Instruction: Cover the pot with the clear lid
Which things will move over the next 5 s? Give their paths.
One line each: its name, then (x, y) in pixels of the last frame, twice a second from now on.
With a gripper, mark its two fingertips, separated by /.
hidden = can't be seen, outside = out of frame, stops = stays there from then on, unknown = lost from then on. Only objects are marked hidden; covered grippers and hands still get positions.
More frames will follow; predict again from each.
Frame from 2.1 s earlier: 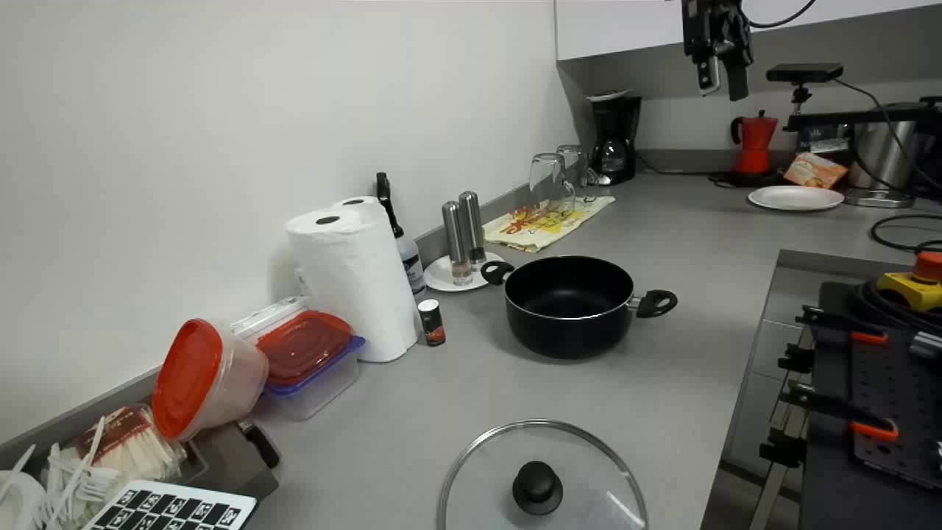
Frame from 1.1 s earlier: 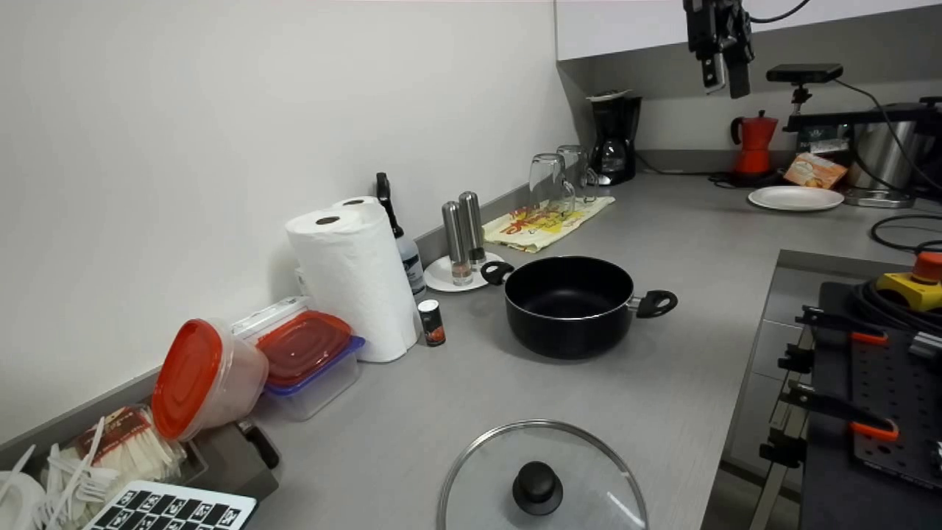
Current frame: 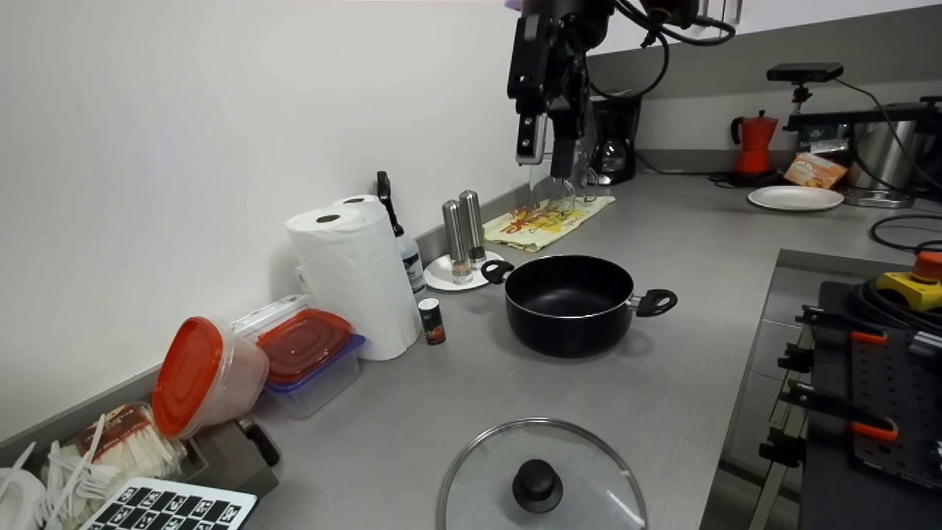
gripper: (559, 178)/(530, 166) (554, 180)/(524, 168) (554, 180)/(524, 168) (561, 194)/(534, 186) (581, 237)/(560, 242) (571, 238)/(550, 245) (522, 258)/(511, 289) (522, 302)/(519, 351) (542, 369)/(546, 437) (511, 378)/(501, 444) (497, 379)/(481, 439)

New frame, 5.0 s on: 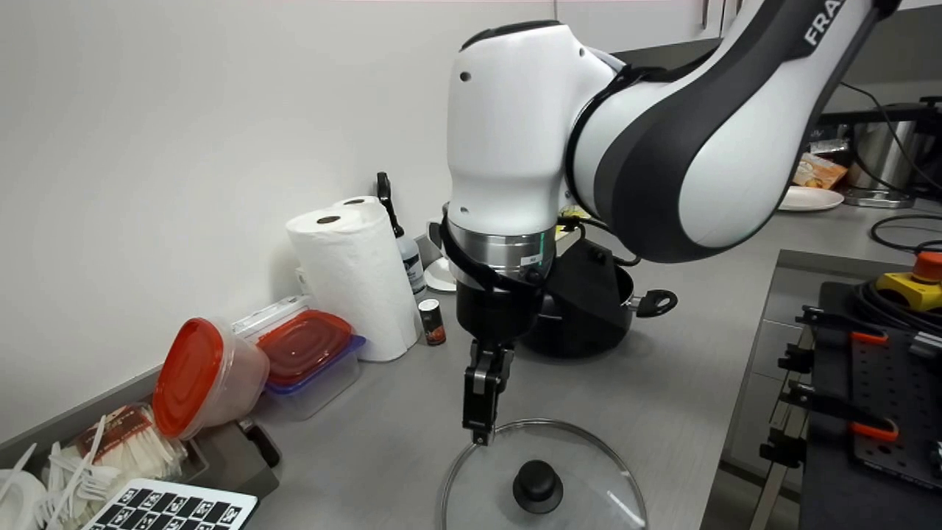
gripper: (497, 379)/(481, 439) (508, 393)/(494, 455) (525, 421)/(516, 490) (556, 436)/(552, 506) (557, 445)/(551, 516) (552, 451)/(546, 522) (529, 445)/(519, 515) (532, 442)/(522, 510) (534, 439)/(524, 506) (536, 456)/(530, 498) (535, 458)/(530, 493)

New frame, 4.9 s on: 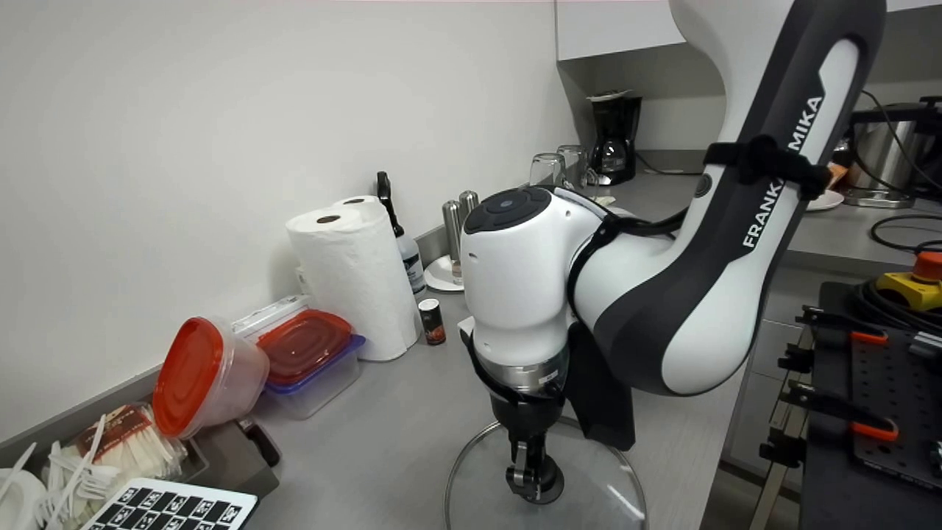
clear glass lid with black knob: (546, 504) (516, 474) (473, 396) (468, 312) (503, 267) (534, 247) (563, 238) (587, 241) (586, 250) (566, 280) (536, 291)
gripper: (536, 459)/(531, 494) (511, 433)/(503, 465) (471, 350)/(457, 374) (473, 273)/(457, 289) (510, 236)/(494, 248) (541, 219)/(525, 229) (572, 212)/(555, 221) (592, 216)/(576, 225) (596, 217)/(580, 226) (571, 260)/(557, 272) (533, 265)/(518, 277)

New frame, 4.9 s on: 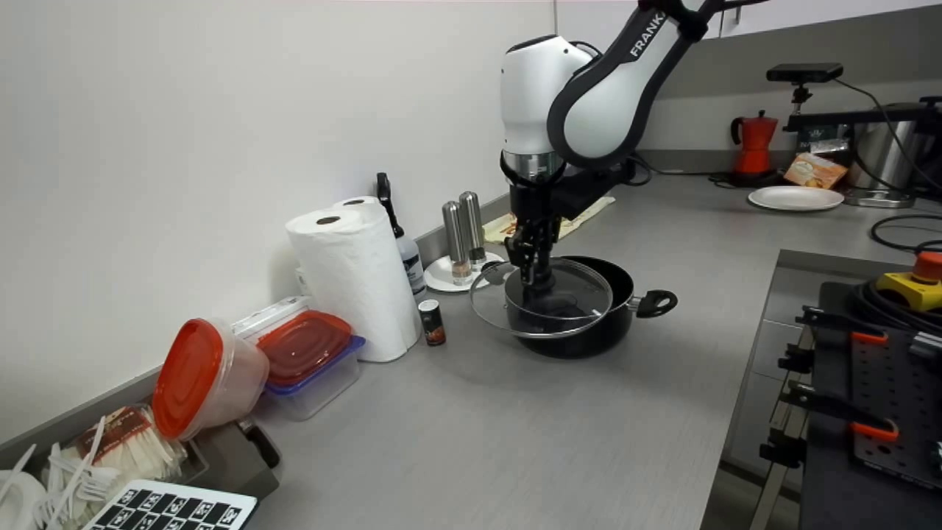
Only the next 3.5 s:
clear glass lid with black knob: (542, 297) (521, 273) (534, 269) (552, 273) (563, 275) (567, 281) (570, 287) (571, 289)
gripper: (543, 269)/(529, 282) (523, 245)/(509, 257) (536, 242)/(522, 254) (553, 249)/(539, 261) (565, 252)/(551, 263) (569, 258)/(555, 269) (573, 265)/(557, 275) (574, 265)/(558, 276)

